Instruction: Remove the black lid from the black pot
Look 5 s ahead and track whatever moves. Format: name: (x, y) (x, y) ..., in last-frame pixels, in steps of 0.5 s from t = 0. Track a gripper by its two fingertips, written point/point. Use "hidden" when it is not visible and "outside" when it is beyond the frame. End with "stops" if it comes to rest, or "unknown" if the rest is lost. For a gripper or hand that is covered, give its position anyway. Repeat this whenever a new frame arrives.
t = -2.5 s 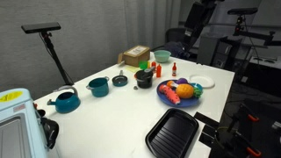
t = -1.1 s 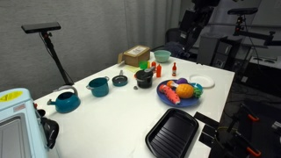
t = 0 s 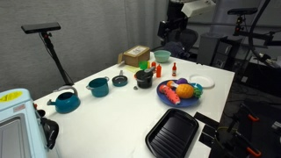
gripper: (176, 39)/(163, 45) (175, 43)/(162, 48) (169, 52)/(155, 55) (166, 54)/(153, 55) (165, 55)/(152, 56) (163, 61)/(150, 61) (159, 62)/(147, 61) (159, 69)/(147, 68) (156, 70)/(147, 70) (151, 69)/(148, 69) (150, 69)/(146, 69)

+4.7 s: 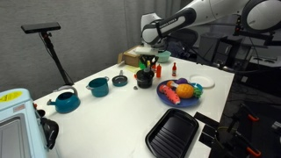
black lid with grey handle: (145, 74) (141, 72) (136, 72) (132, 79) (130, 88) (132, 98) (134, 105) stops
gripper: (151, 69)/(147, 69) (147, 68)/(143, 68) (138, 65)/(134, 65) (129, 71)/(125, 72) (123, 80)/(119, 82) (125, 89)/(122, 91) (130, 88)/(121, 93) (135, 78)/(123, 85) (144, 66)/(133, 70) (148, 68)/(140, 71) (146, 72)/(144, 73)

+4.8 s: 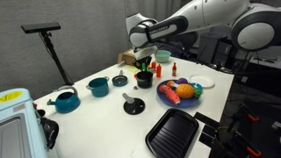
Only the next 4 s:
gripper: (146, 71)/(143, 72) (149, 75)/(143, 78) (151, 76)/(140, 80) (151, 76)/(140, 80) (150, 77)/(144, 79) (151, 77)/(142, 81) (149, 81)/(146, 82) (146, 76)/(146, 76) (141, 61)/(141, 62)

